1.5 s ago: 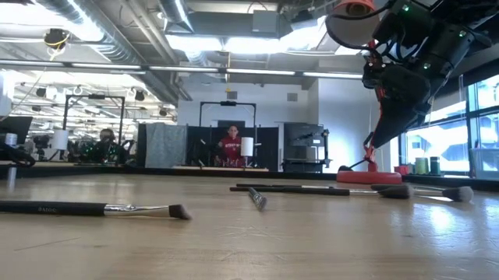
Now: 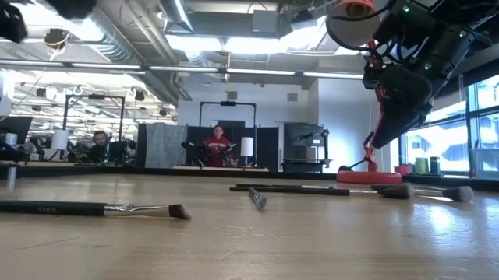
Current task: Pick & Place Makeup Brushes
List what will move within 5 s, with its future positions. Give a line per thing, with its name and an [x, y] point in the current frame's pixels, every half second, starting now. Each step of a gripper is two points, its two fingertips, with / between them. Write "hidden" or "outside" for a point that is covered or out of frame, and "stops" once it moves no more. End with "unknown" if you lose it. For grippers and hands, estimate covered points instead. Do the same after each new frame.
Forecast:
robot's left gripper: outside outside [231, 80]/[230, 71] [179, 195]/[164, 198] [171, 213]/[166, 216] [171, 109]/[171, 109] outside outside outside outside outside
robot's right gripper: [375, 147]/[376, 148] [370, 144]/[371, 145] [369, 144]/[370, 145] [370, 144]/[371, 145] [370, 144]/[371, 145] [371, 145]/[372, 146] [374, 147]/[375, 147] [373, 146]/[374, 147] [373, 146]/[374, 147] [373, 146]/[374, 147] [365, 141]/[366, 142]

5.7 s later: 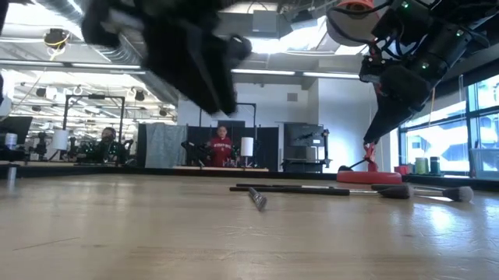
small black and silver makeup brush: [257, 198] [255, 194] [254, 191] [254, 193] [254, 193] [248, 183] [235, 130] [56, 6] hidden hidden hidden
robot's left gripper: [233, 114]/[218, 114] [284, 185]/[263, 193] [263, 204]/[248, 208] [289, 161]/[280, 164] [278, 188]/[255, 195] [250, 216]/[245, 217] [244, 140]/[244, 140] outside outside outside outside
robot's right gripper: [366, 142]/[367, 142] [369, 144]/[369, 144] [370, 144]/[370, 145] [370, 144]/[370, 145] [371, 145]/[371, 145] [372, 146]/[372, 146] [375, 147]/[375, 148] [381, 151]/[382, 151] [367, 143]/[368, 143] [369, 144]/[369, 144] [372, 146]/[373, 147]

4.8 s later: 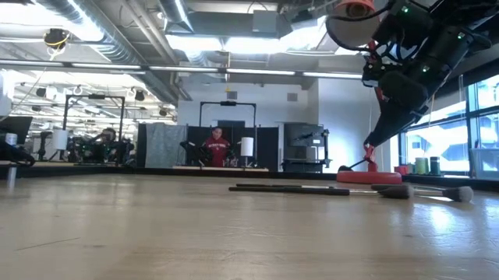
thin black makeup brush: [285, 186] [285, 186] [285, 186] [285, 186] [285, 186] [285, 186] [282, 174] [275, 153] [269, 132] [115, 34] hidden
robot's left gripper: outside outside outside [76, 29]/[75, 25] [268, 61]/[272, 57] [336, 137]/[341, 134] [342, 187]/[346, 188] [324, 197]/[326, 198] [291, 134]/[291, 134] [160, 35]/[160, 35] [26, 5]/[26, 5]
robot's right gripper: [372, 146]/[373, 146] [371, 146]/[372, 146] [371, 146]/[372, 146] [364, 141]/[365, 141] [360, 125]/[360, 126] [375, 109]/[376, 110] [382, 119]/[384, 120] [383, 120]/[384, 121] [385, 122]/[387, 122] [388, 122]/[389, 123] [383, 119]/[385, 120]

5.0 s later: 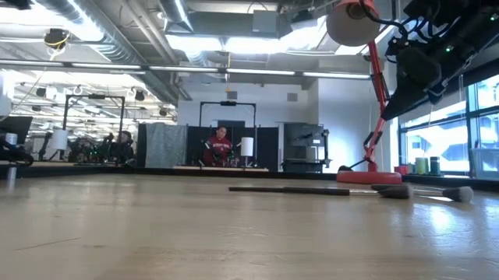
robot's left gripper: [26, 5]/[26, 5] outside outside outside outside outside [96, 50]/[97, 43] outside outside outside [55, 42]/[54, 40]

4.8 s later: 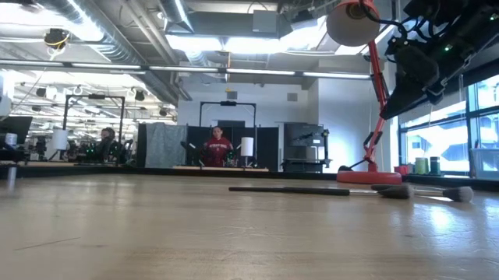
thin black makeup brush: [285, 190] [285, 190] [285, 190] [285, 190] [285, 190] [284, 190] [283, 190] [268, 158] [245, 105] [189, 37] [196, 31]
robot's left gripper: [23, 9]/[20, 4] outside outside [60, 66]/[60, 66] [324, 98]/[328, 96] [353, 167]/[360, 168] [318, 189]/[323, 192] [313, 189]/[313, 189] [292, 137]/[292, 137] [222, 24]/[223, 24] [220, 13]/[220, 13]
robot's right gripper: [382, 118]/[384, 119] [382, 118]/[384, 119] [384, 119]/[386, 120] [376, 114]/[378, 115] [374, 114]/[376, 114] [385, 120]/[387, 120] [385, 120]/[387, 120] [385, 120]/[387, 120] [386, 121]/[388, 121] [333, 79]/[332, 84] [250, 12]/[243, 27]

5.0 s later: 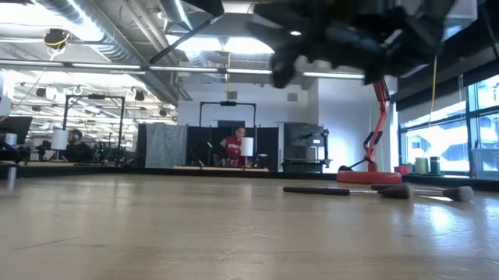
thin black makeup brush: [196, 31] [195, 10] [199, 10] hidden hidden hidden hidden hidden hidden hidden [159, 27]
robot's left gripper: [220, 13]/[220, 13] outside outside outside [144, 15]/[148, 15] [113, 69]/[118, 71] [101, 86]/[107, 89] [101, 84]/[106, 87] [95, 85]/[100, 87] [97, 83]/[102, 85] [103, 78]/[109, 79]
robot's right gripper: [250, 12]/[243, 27] outside/[215, 14] outside/[201, 13] [170, 18]/[170, 20] outside outside outside outside outside outside outside

